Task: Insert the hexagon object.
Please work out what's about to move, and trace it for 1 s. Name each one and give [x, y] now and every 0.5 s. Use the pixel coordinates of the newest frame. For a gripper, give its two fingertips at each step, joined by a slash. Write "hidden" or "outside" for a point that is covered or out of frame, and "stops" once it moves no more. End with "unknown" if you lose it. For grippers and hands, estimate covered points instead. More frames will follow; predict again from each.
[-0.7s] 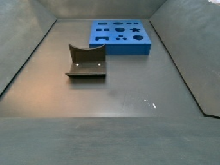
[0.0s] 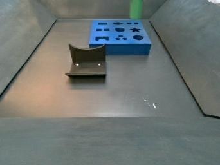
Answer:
green hexagonal peg: [136, 3] [140, 15] [141, 24]
robot gripper: outside [133, 12]/[148, 13] [134, 20]/[148, 22]

